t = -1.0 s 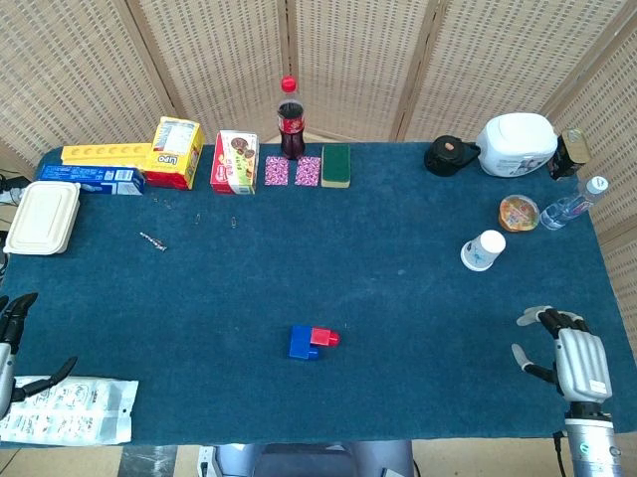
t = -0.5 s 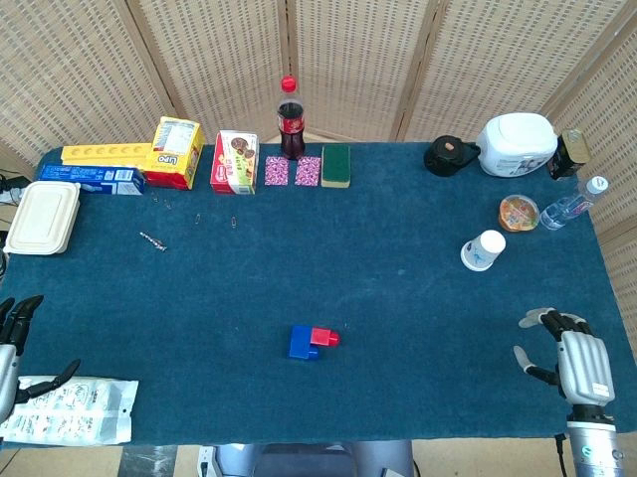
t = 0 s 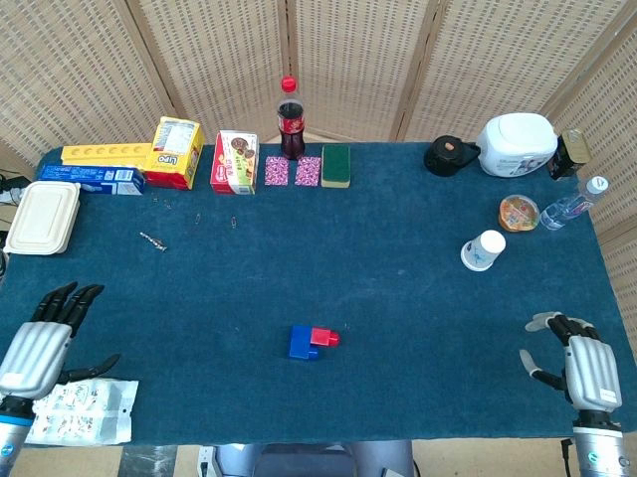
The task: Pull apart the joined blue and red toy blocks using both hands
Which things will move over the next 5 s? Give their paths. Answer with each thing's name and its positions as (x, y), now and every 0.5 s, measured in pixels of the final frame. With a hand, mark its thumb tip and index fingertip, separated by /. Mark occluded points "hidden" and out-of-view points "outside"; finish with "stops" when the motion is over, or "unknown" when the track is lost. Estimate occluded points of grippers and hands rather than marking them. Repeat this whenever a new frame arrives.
blue toy block: (303, 343) (303, 343) (303, 343) (303, 343) (307, 340) (317, 326) (324, 301) (352, 303) (374, 311) (378, 308) (382, 310)
red toy block: (324, 337) (324, 337) (324, 337) (324, 337) (328, 334) (339, 320) (349, 299) (378, 305) (400, 312) (403, 309) (407, 310)
left robot hand: (118, 356)/(104, 287) (207, 354)/(220, 287) (277, 365)/(295, 311) (292, 364)/(304, 315) (303, 359)/(309, 317) (314, 346)/(321, 305) (320, 322)/(333, 279) (345, 322)/(365, 281) (367, 329)/(387, 288) (370, 326)/(391, 285) (374, 329)/(394, 287)
right robot hand: (522, 351)/(526, 328) (527, 357)/(530, 334) (532, 360)/(538, 337) (543, 363)/(549, 340) (544, 364)/(550, 340) (522, 359)/(526, 334) (470, 350)/(473, 318) (437, 348)/(440, 310) (418, 342)/(418, 302) (406, 331)/(405, 291) (400, 324)/(398, 284)

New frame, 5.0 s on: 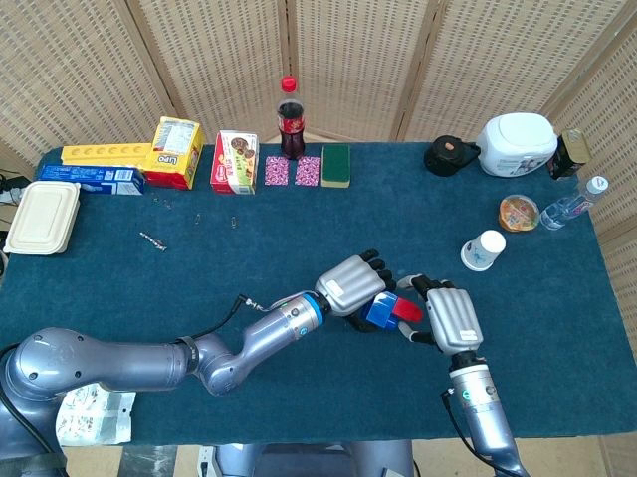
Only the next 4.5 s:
blue toy block: (382, 310) (381, 309) (383, 308) (377, 306) (352, 296) (317, 287) (309, 280) (317, 260) stops
left robot hand: (374, 329)/(394, 287) (374, 328)/(394, 286) (376, 327)/(395, 285) (370, 326)/(390, 284) (347, 315)/(365, 275) (313, 306)/(328, 266) (297, 310)/(311, 262) (272, 306)/(285, 242) (186, 302)/(185, 232) (119, 327)/(101, 256)
right robot hand: (400, 324)/(398, 284) (399, 321)/(397, 289) (400, 319)/(401, 294) (403, 316)/(408, 292) (410, 317)/(414, 294) (411, 323)/(412, 293) (424, 319)/(423, 279) (445, 311)/(446, 272) (471, 309)/(472, 277) (484, 323)/(486, 291)

